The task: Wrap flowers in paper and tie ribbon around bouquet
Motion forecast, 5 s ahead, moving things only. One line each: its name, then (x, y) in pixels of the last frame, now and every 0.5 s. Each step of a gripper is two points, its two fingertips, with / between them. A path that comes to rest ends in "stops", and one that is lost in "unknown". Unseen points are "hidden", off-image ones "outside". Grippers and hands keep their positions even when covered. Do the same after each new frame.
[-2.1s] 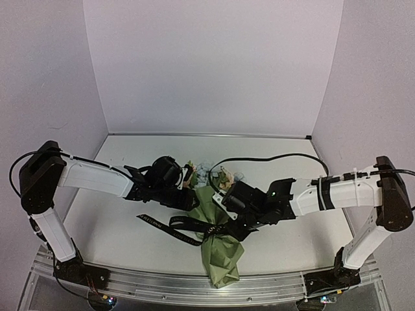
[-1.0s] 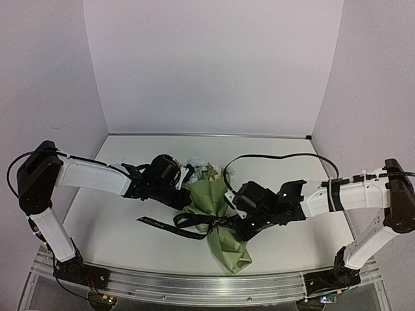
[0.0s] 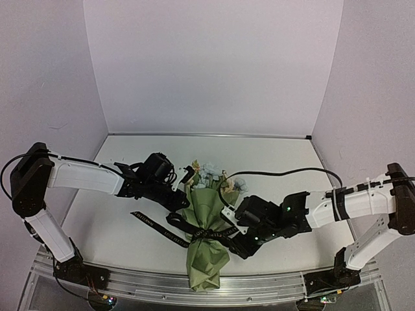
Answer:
robot's right gripper: (231, 249)/(243, 237) (222, 242)/(231, 235) (235, 233)/(235, 233) (236, 229)/(238, 226) (237, 248)/(247, 235) (235, 229)/(248, 226) (220, 235)/(230, 234) (223, 240)/(232, 239) (231, 232)/(242, 231) (223, 240)/(233, 239) (223, 247)/(232, 245)

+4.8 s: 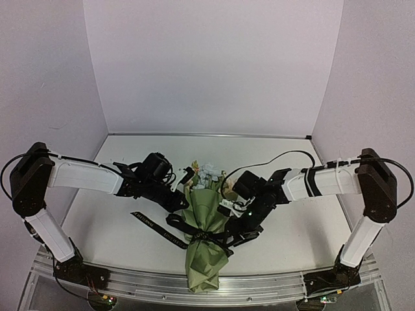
robot's left gripper: (187, 206)/(188, 206) (188, 206)/(188, 206) (187, 206)/(188, 206) (186, 207)/(186, 207) (184, 206)/(184, 207) (184, 207)/(184, 207) (185, 207)/(185, 207) (185, 207)/(185, 207) (185, 206)/(185, 206) (182, 204)/(185, 206) (160, 201)/(173, 199)
robot's right gripper: (224, 246)/(233, 245) (218, 245)/(227, 244) (211, 240)/(217, 240) (221, 245)/(222, 245) (229, 244)/(230, 243) (219, 242)/(226, 242) (216, 248)/(225, 247) (205, 239)/(212, 239) (217, 244)/(219, 244) (228, 244)/(233, 243) (235, 257)/(243, 246)

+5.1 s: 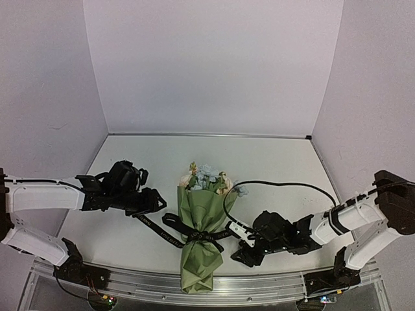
robot's left gripper: (152, 208)/(166, 204) (147, 215)/(160, 207) (153, 223)/(165, 212) (161, 223)/(170, 215) (163, 217)/(163, 217) (150, 208)/(151, 207) (152, 204)/(152, 204) (160, 206)/(161, 206) (164, 204)/(164, 204) stops
robot's right gripper: (232, 257)/(239, 244) (218, 261)/(223, 245) (221, 250)/(221, 249) (223, 249)/(223, 249) (231, 248)/(231, 248) (252, 235)/(252, 235) (247, 247)/(249, 241) (243, 248)/(252, 239) (231, 242)/(240, 236) (227, 243)/(234, 237) (220, 240)/(225, 237)

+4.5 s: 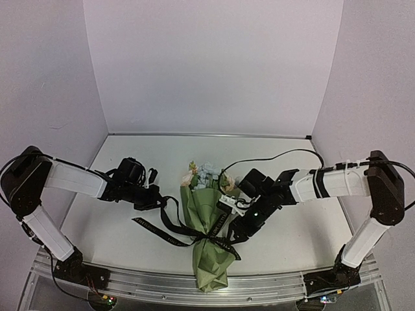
flower bouquet in green paper: (209, 221) (210, 220) (212, 220) (213, 218) (211, 209) (210, 205) stops
black printed ribbon: (192, 231) (194, 230) (195, 230) (197, 229) (200, 221) (202, 218) (203, 219) stops
robot's left gripper: (165, 203)/(165, 203) (166, 204)/(166, 204) (166, 204)/(166, 204) (160, 205)/(160, 205) (153, 208)/(153, 208) (147, 208)/(147, 208) (149, 207)/(150, 206) (151, 195)/(164, 195) (161, 215)/(175, 218) (166, 224)/(180, 231) (174, 220)/(187, 227)
robot's right gripper: (227, 243)/(234, 237) (220, 240)/(225, 237) (222, 238)/(222, 238) (230, 230)/(230, 230) (241, 222)/(241, 222) (259, 221)/(259, 221) (255, 228)/(262, 224) (224, 205)/(239, 204) (223, 201)/(239, 203) (222, 200)/(231, 202) (225, 201)/(226, 201)

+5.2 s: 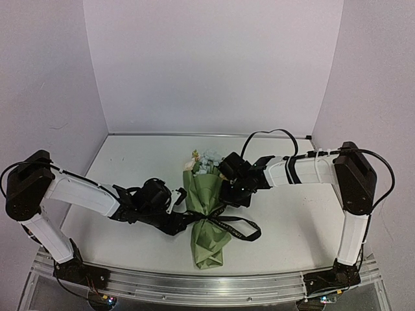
flower bouquet in green paper: (208, 205) (208, 205) (207, 205) (207, 205) (208, 205) (210, 205) (211, 205) (212, 205) (213, 205) (218, 203) (218, 204)
black printed ribbon: (205, 220) (205, 221) (204, 222) (204, 222) (204, 222) (205, 222) (208, 222) (211, 222) (213, 223) (210, 222) (205, 224)
robot's left gripper: (176, 223)/(186, 228) (182, 226)/(182, 226) (182, 226)/(182, 226) (183, 226)/(183, 226) (183, 226)/(184, 226) (174, 232)/(174, 232) (179, 220)/(191, 226) (186, 220)/(199, 228) (189, 227)/(189, 227) (180, 231)/(180, 231) (183, 211)/(196, 218)
robot's right gripper: (225, 201)/(226, 202) (224, 203)/(228, 205) (224, 204)/(229, 206) (223, 204)/(228, 205) (225, 204)/(225, 204) (231, 203)/(231, 203) (232, 202)/(232, 202) (231, 202)/(231, 202) (234, 206)/(234, 206) (246, 206)/(246, 206) (235, 214)/(236, 214)

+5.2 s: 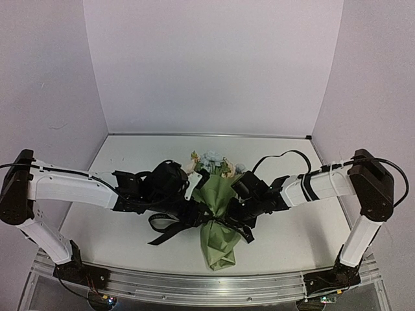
robot's left gripper: (196, 206)/(212, 216) (194, 218)/(210, 230) (201, 225)/(202, 226) (200, 227)/(200, 228) (198, 228)/(198, 228) (197, 228)/(197, 229) (192, 226)/(200, 231) (175, 198)/(199, 206) (140, 170)/(166, 167) (131, 164)/(158, 160) (130, 164)/(157, 160)
robot's right gripper: (227, 221)/(227, 221) (223, 221)/(223, 221) (226, 219)/(226, 219) (236, 211)/(236, 211) (245, 207)/(245, 207) (253, 209)/(253, 209) (257, 211)/(258, 211) (252, 207)/(270, 214) (283, 217)/(307, 222) (300, 221)/(325, 223) (301, 221)/(326, 222)

